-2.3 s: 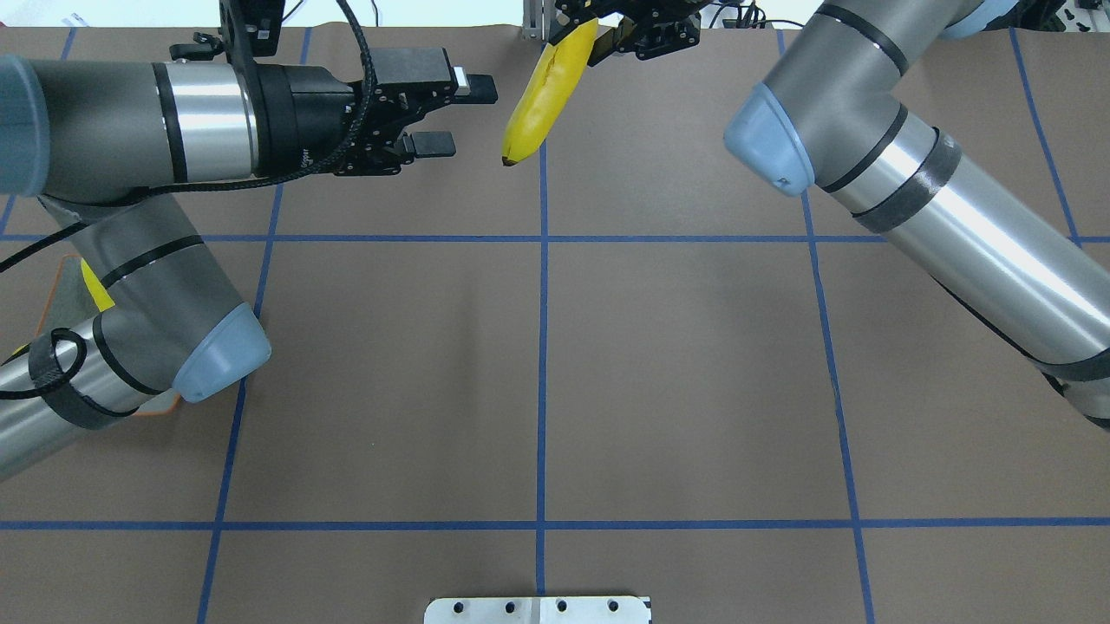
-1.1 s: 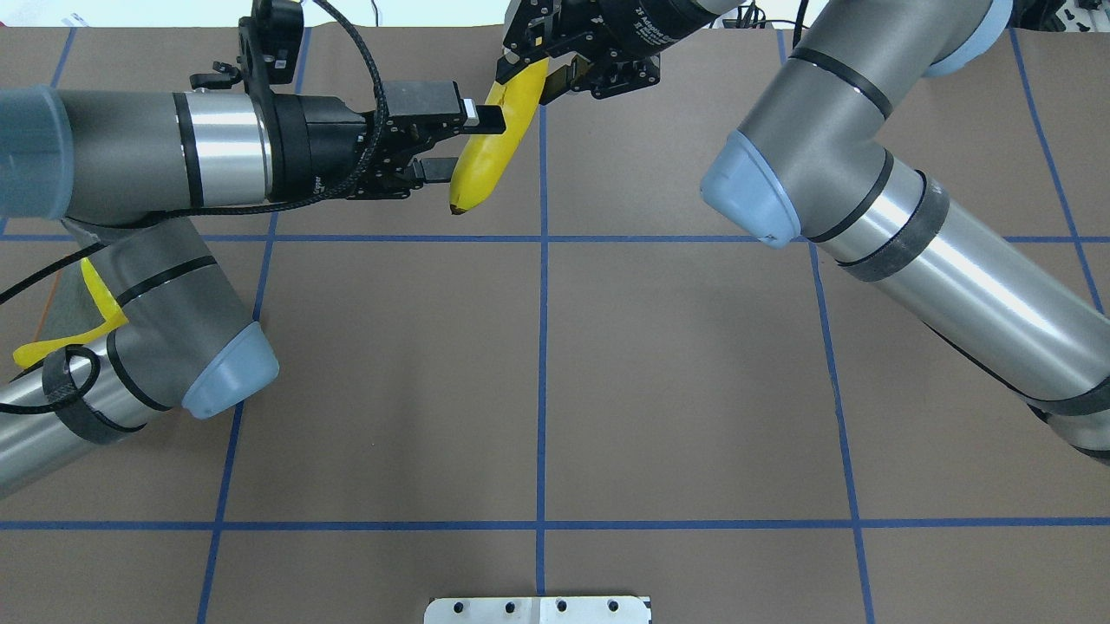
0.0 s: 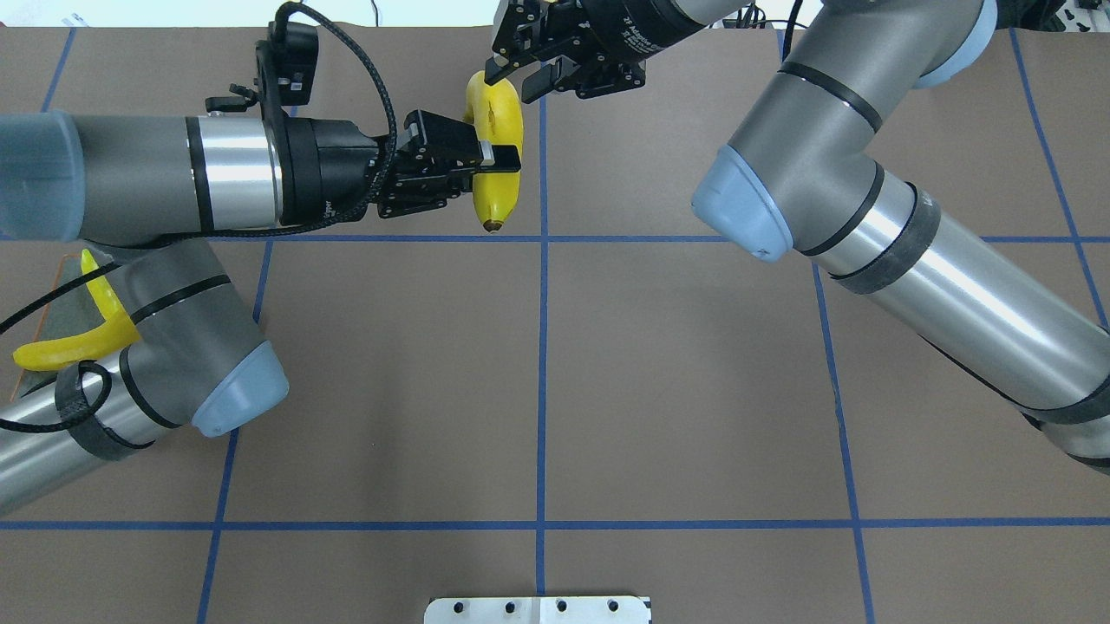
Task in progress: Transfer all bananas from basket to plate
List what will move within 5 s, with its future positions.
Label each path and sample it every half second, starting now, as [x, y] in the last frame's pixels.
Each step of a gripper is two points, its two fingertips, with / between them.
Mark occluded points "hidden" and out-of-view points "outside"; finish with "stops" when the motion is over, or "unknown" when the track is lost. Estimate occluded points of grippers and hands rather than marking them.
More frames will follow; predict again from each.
short yellow banana: [496, 149] [435, 186] [300, 245] [187, 283] [100, 293] [91, 298] [103, 305] [105, 317] [108, 328] [113, 346] [116, 355]
greenish yellow banana: [125, 312] [125, 312] [125, 312] [125, 312] [125, 312] [125, 312] [122, 309] [114, 300] [106, 291] stops
slender yellow banana: [101, 335] [101, 335] [101, 335] [101, 335] [101, 335] [101, 335] [97, 332] [87, 324] [78, 317] [72, 328] [69, 333]
robot's left gripper: [499, 175]/[515, 159] [448, 210]/[462, 197] [290, 273]/[305, 275] [169, 319]/[182, 336] [63, 326]/[74, 351] [48, 321]/[58, 347] [84, 334]/[93, 359] [83, 348]/[91, 374] [75, 356]/[83, 381] [78, 353]/[86, 381] [80, 336]/[98, 397]
robot's right gripper: [488, 79]/[519, 94] [498, 34]/[574, 75] [634, 51]/[699, 77] [739, 59]/[801, 71] [840, 86]/[902, 80] [864, 93]/[926, 85] [871, 97]/[933, 90] stops

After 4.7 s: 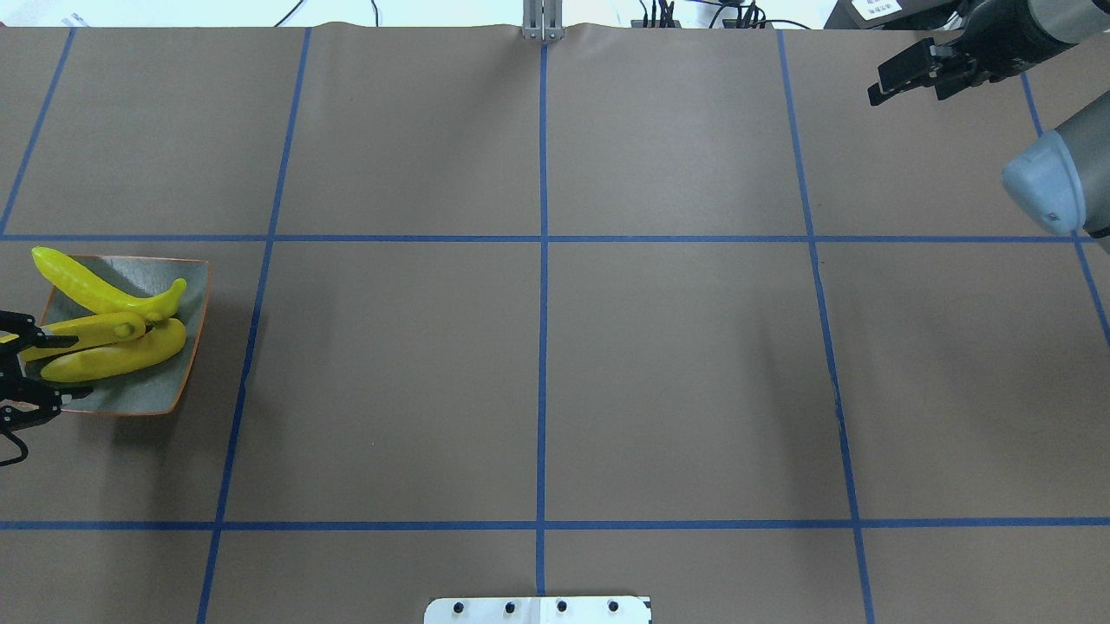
robot's left gripper: [77, 346]/[89, 387] [90, 340]/[108, 402] [123, 334]/[149, 380] [119, 300]/[156, 331] [119, 294]/[157, 323] stops
robot's right gripper: [872, 99]/[934, 93] [875, 99]/[937, 93] [956, 115]/[1017, 110] outside outside outside outside outside outside outside outside

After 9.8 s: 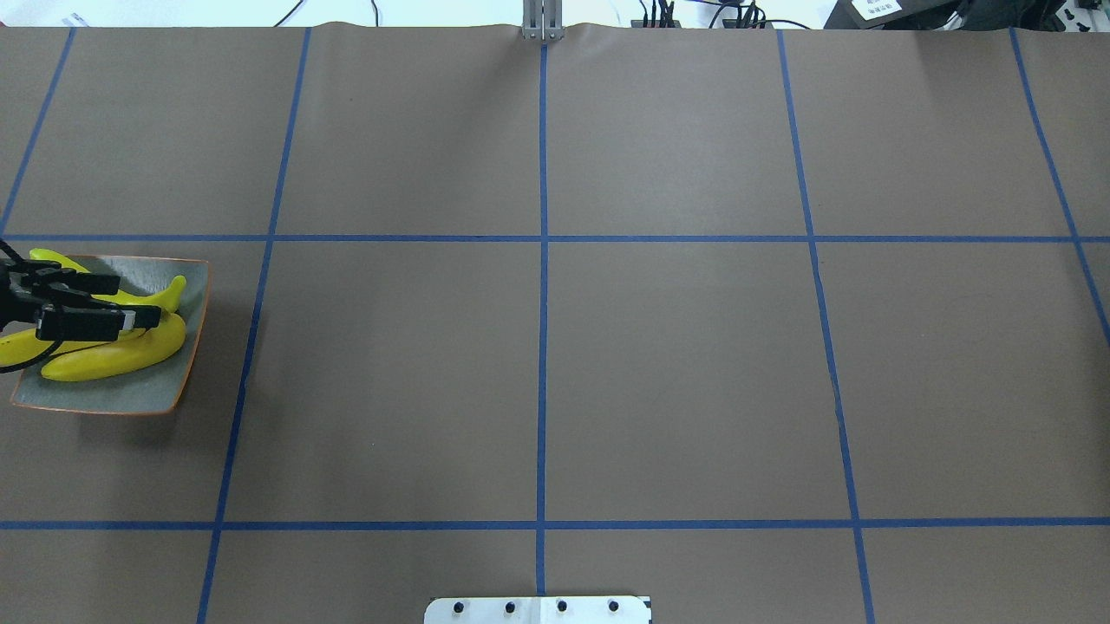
long yellow banana: hidden hidden hidden [884, 107] [715, 118] [608, 156] [533, 191] [498, 191] [489, 194] [482, 201] [382, 213]
robot's left gripper: [120, 285]/[159, 316] [119, 288]/[158, 317] [122, 288]/[161, 314] [170, 260]/[208, 273] [266, 199]/[301, 201] [324, 176]/[360, 174] [381, 194]/[418, 195] [416, 233]/[454, 240] [447, 253]/[476, 260] [459, 261]/[476, 265] [377, 289]/[393, 293]
robot's right gripper: outside outside outside [867, 74]/[897, 72] [706, 80]/[737, 82] [598, 119]/[631, 119] [521, 157]/[554, 155] [481, 154]/[516, 152] [474, 156]/[509, 155] [467, 152]/[517, 151] [508, 115]/[582, 122]

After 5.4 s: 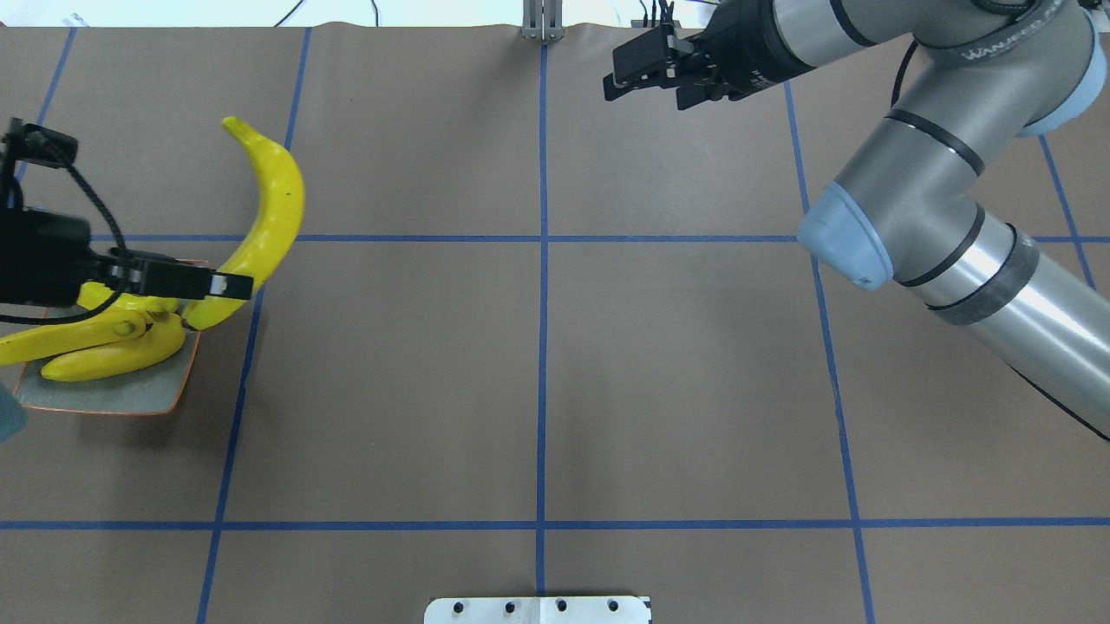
long yellow banana: [264, 225] [167, 265] [111, 323] [96, 354] [111, 360] [136, 356] stops
robot's left gripper: [234, 283]/[247, 289] [123, 303]/[131, 320] [67, 350]/[70, 375] [55, 378]/[58, 405] [80, 367]/[84, 392] [102, 351]/[107, 383] [60, 301]/[73, 357] outside outside outside outside
robot's right gripper: [611, 95]/[678, 102] [737, 114]/[799, 109] [827, 129]/[886, 111] [876, 126]/[935, 104] [925, 119]/[983, 94] [956, 110]/[1014, 84] [963, 110]/[1022, 85] [1017, 120]/[1079, 100] [1093, 151]/outside outside outside

